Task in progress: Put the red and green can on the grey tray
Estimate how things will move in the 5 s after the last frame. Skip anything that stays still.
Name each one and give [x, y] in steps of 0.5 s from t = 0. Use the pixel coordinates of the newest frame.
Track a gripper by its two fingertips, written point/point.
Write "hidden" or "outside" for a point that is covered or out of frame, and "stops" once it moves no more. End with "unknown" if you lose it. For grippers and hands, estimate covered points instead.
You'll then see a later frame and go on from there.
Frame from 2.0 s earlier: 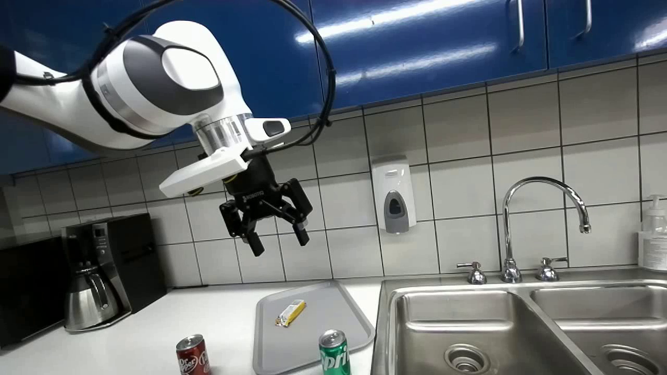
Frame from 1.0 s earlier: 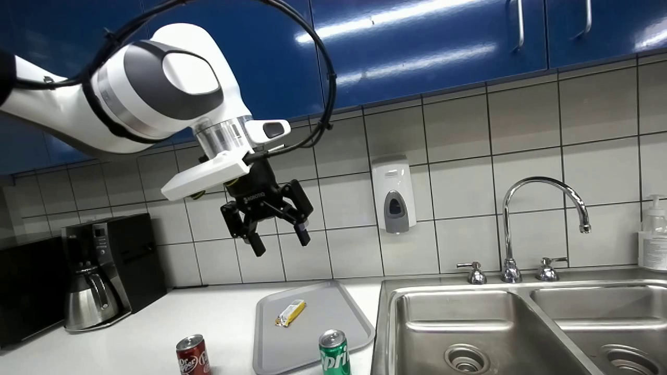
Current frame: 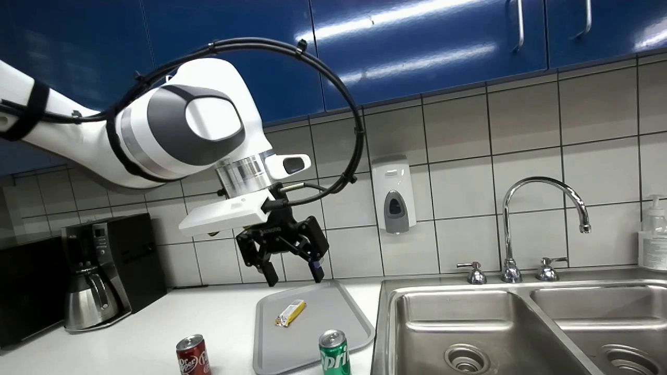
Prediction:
green Sprite can: [335, 356] [335, 356] [335, 356] [335, 356] [335, 356] [335, 356] [335, 356] [335, 356] [335, 357] [335, 350] [334, 335]
gripper: [320, 278]/[276, 284] [329, 290]/[287, 295] [334, 314]/[293, 317] [337, 336]/[296, 336] [341, 348]/[301, 347] [348, 354]/[308, 353] [352, 358]/[313, 356] [353, 359]/[315, 356] [353, 361]/[321, 359] [350, 362]/[324, 360] [347, 335]/[323, 334]

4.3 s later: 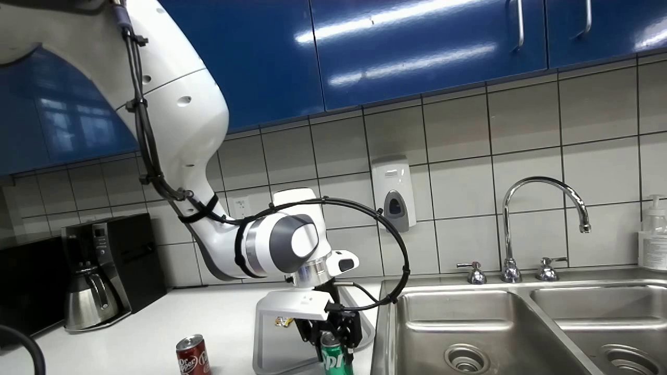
green Sprite can: [336, 357] [335, 342] [333, 327] [332, 313] [332, 312] [339, 315] [341, 316] [343, 318] stops
gripper: [350, 363]/[325, 360] [349, 352]/[324, 351] [347, 318]/[322, 318] [344, 313]/[320, 313] [343, 311]/[320, 312] [350, 312]/[328, 313] [353, 313]/[332, 314] [354, 318]/[332, 318] [359, 306]/[328, 307] [353, 275]/[322, 278] [323, 265]/[291, 269]

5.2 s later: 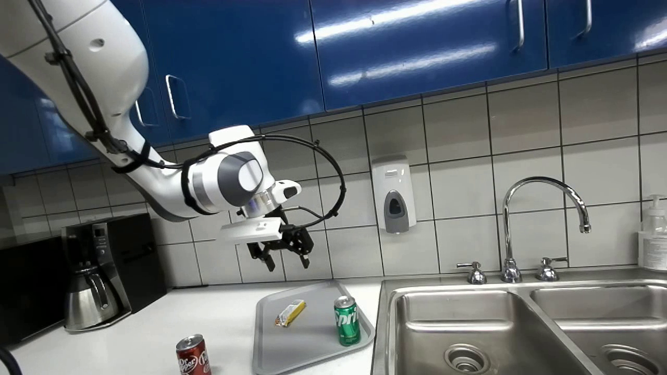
gripper: [307, 265]/[275, 270] [267, 265]/[233, 272] [229, 274]/[193, 280] [196, 282]/[157, 290] [177, 295]/[137, 304] [180, 308]/[140, 317] [186, 319]/[146, 328] [189, 333]/[149, 341] [195, 340]/[155, 349] [200, 349]/[161, 358] [206, 350]/[167, 359]

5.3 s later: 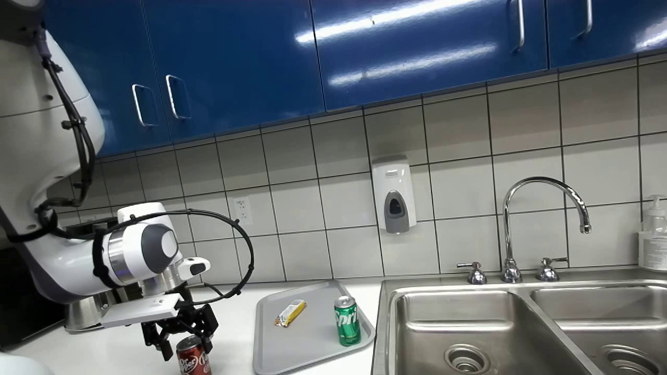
red Dr Pepper can: [194, 359] [193, 359] [192, 356] [191, 350] [192, 342] [207, 334] [234, 329] [251, 329] [260, 332] [270, 336] [274, 336]
gripper: [208, 350]/[170, 358] [212, 352]/[176, 359] [208, 355]/[183, 360] [207, 348]/[183, 353] [205, 332]/[182, 337] [218, 326]/[196, 330] [247, 322]/[226, 325] [267, 321]/[246, 324] [276, 329]/[255, 331] [283, 330]/[263, 331] [289, 325]/[260, 327]

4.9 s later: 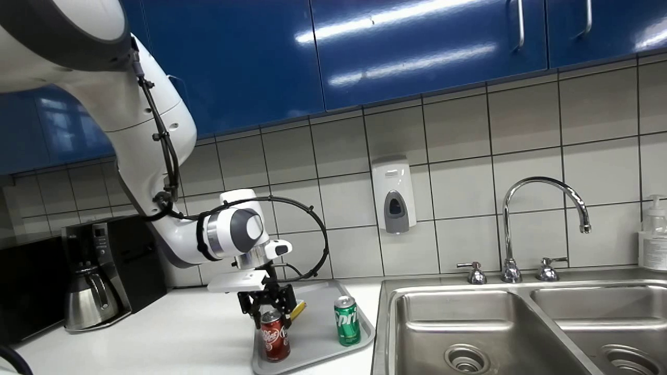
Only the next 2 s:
gripper: [288, 326]/[262, 328] [292, 319]/[261, 321] [289, 305]/[258, 307] [279, 302]/[245, 305] [259, 305]/[222, 310]

